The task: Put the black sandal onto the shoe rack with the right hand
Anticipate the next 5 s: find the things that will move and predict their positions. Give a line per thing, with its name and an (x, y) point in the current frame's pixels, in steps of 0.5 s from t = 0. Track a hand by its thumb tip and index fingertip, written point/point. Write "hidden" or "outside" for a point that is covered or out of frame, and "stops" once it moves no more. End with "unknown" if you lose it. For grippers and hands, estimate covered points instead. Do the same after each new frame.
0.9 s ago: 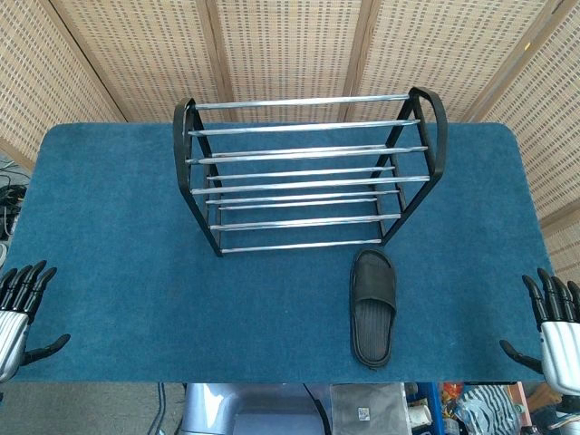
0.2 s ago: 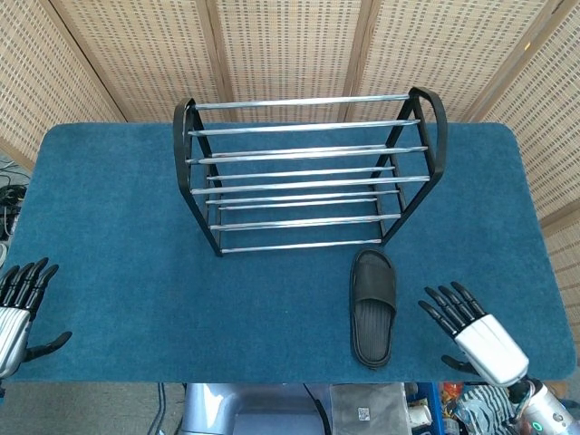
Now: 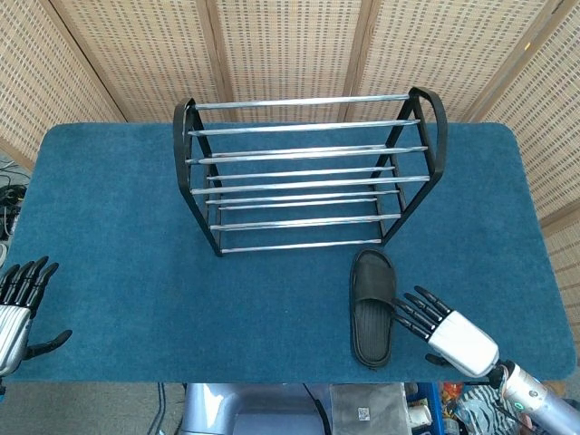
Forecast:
black sandal: (372, 307) (372, 307) (372, 307) (372, 308) (372, 308) (380, 309) (382, 312) (389, 307) (380, 303) (361, 264) (349, 220)
right robot hand: (426, 356)/(391, 314) (381, 352)/(353, 332) (372, 348)/(346, 333) (364, 345)/(336, 333) (360, 344)/(330, 335) (361, 344)/(341, 339) (367, 350)/(349, 349) (377, 357)/(360, 357) (371, 362)/(355, 368) (349, 322)/(335, 328) (333, 275)/(318, 279)

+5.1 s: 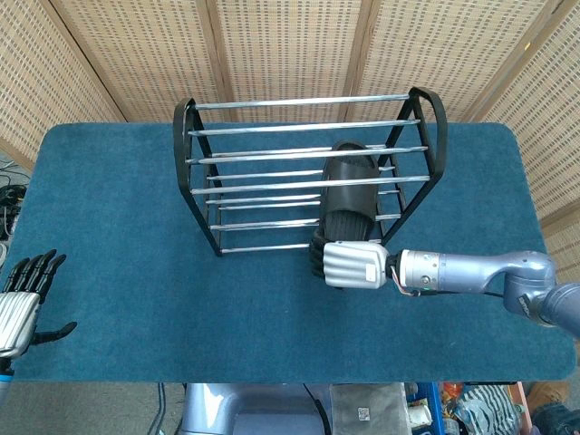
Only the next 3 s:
black sandal: (347, 211) (341, 188) (334, 178) (331, 182) stops
right robot hand: (330, 266)/(315, 270) (321, 245)/(306, 245) (314, 235)/(291, 229) (320, 239)/(289, 226) (353, 261)/(320, 239) (440, 300)/(413, 255) (475, 323)/(489, 263)

